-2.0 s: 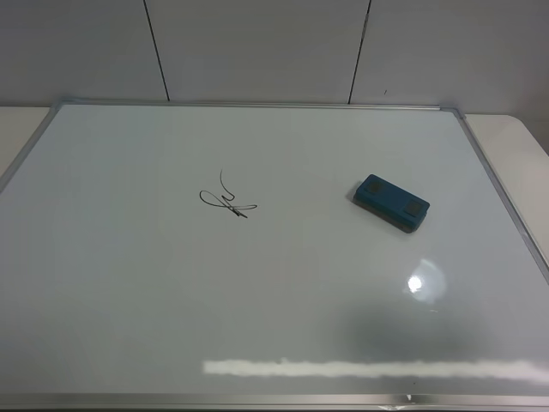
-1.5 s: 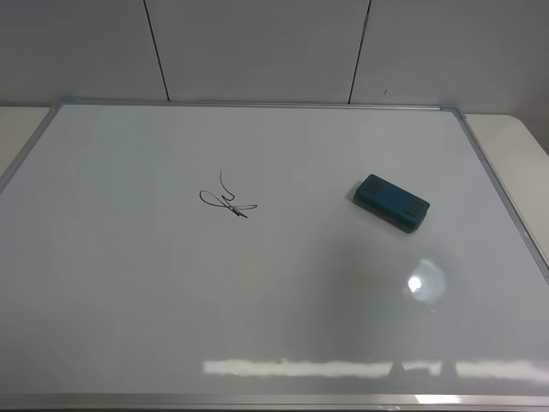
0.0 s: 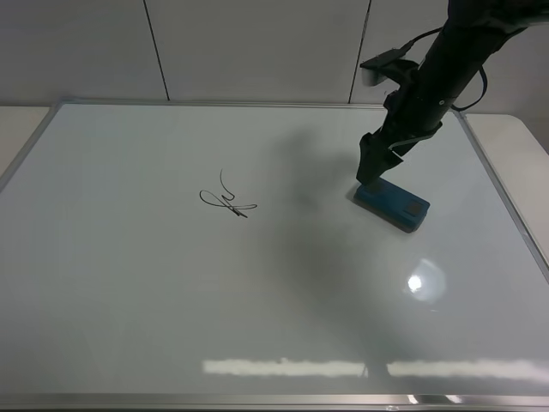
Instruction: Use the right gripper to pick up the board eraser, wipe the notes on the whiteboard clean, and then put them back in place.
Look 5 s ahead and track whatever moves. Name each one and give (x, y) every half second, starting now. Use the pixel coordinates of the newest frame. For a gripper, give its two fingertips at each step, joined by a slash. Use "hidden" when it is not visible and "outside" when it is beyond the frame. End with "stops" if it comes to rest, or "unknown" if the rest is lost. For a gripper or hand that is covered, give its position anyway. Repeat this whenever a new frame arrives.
blue board eraser: (391, 203) (391, 203) (391, 203) (389, 204) (385, 205) (382, 206) (380, 203) (378, 200) (357, 186) (283, 178) (205, 199)
black robot gripper: (362, 183)/(367, 179) (365, 201)/(381, 184) (367, 219)/(394, 189) (368, 222)/(395, 192) (367, 219)/(393, 194) (367, 217)/(390, 196) (365, 214)/(388, 194) (362, 212)/(386, 191) (339, 196)/(367, 177) (261, 186)/(296, 169) (187, 207)/(220, 190)

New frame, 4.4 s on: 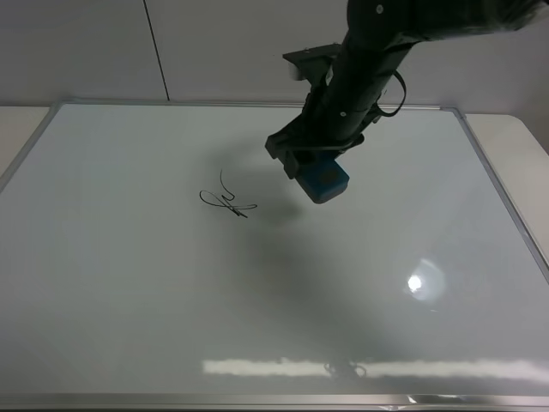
blue board eraser: (315, 171) (205, 197) (206, 204) (207, 210) (228, 200) (268, 182) (247, 195) (223, 209) (236, 193) (250, 177) (233, 184)
black robot gripper: (292, 178)/(327, 161) (186, 205)/(220, 187) (187, 212)/(222, 195) (189, 219)/(224, 203) (209, 207)/(246, 193) (250, 189)/(286, 179) (230, 205)/(265, 189) (207, 220)/(239, 200) (219, 202)/(253, 187) (231, 184)/(268, 173) (214, 192)/(251, 180)

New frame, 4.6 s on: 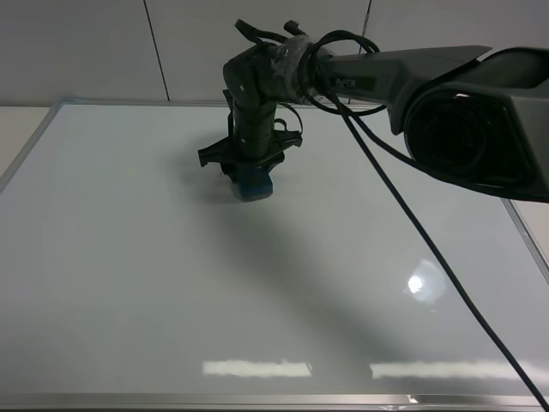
blue board eraser: (251, 175) (230, 185) (210, 195) (189, 206) (211, 212) (241, 215) (276, 212) (220, 214) (189, 205) (218, 182) (240, 172)
black robot gripper: (232, 182)/(269, 172) (212, 193)/(248, 181) (191, 205)/(228, 190) (171, 216)/(207, 200) (194, 222)/(229, 205) (224, 226)/(258, 208) (257, 221)/(294, 207) (201, 224)/(237, 208) (170, 213)/(208, 200) (199, 189)/(236, 179) (221, 179)/(258, 170)

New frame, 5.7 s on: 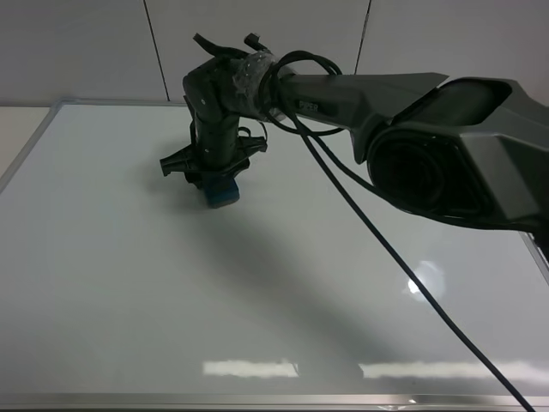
blue board eraser: (218, 181) (210, 191) (229, 191) (307, 187) (384, 183) (412, 209) (440, 234) (454, 249) (449, 250) stops
black robot gripper: (199, 188)/(236, 178) (191, 199)/(229, 187) (211, 201)/(248, 187) (285, 196)/(327, 183) (359, 191)/(406, 179) (387, 215)/(433, 204) (416, 239)/(460, 229) (429, 252)/(475, 243) (424, 250)/(473, 242) (415, 251)/(484, 245) outside

